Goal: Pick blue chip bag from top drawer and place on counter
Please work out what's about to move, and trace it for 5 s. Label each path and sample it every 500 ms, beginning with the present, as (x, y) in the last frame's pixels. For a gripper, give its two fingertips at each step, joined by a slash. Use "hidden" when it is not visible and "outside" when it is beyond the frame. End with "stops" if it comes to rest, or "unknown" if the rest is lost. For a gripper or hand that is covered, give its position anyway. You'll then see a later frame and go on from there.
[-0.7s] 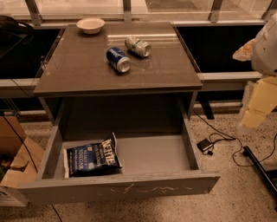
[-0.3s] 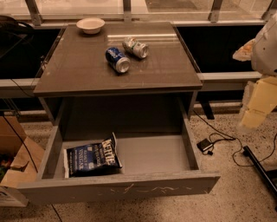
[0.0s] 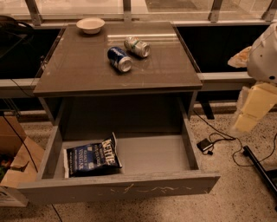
robot gripper: (236, 133)/(229, 63) (209, 138)/(203, 76) (188, 140)/(184, 83) (170, 141)/(170, 87) (152, 141)/(155, 91) (128, 148)/(132, 100) (106, 155)/(113, 108) (93, 160)/(100, 114) (92, 165)/(98, 121) (94, 168)/(98, 129) (94, 163)/(95, 137)

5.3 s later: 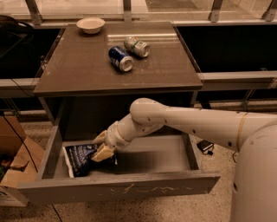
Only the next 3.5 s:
blue chip bag: (90, 158) (92, 142) (103, 117) (119, 79) (128, 55) (132, 53) (135, 53) (134, 58)
blue Pepsi can: (121, 59) (119, 59) (119, 59) (120, 59) (119, 59) (118, 57) (114, 52) (113, 51)
robot gripper: (93, 159)/(93, 143) (97, 142)/(99, 130) (107, 118)/(111, 107) (122, 81)/(127, 70) (130, 58)/(135, 49) (136, 55)/(140, 47) (138, 55)/(142, 48) (135, 60)/(140, 47)

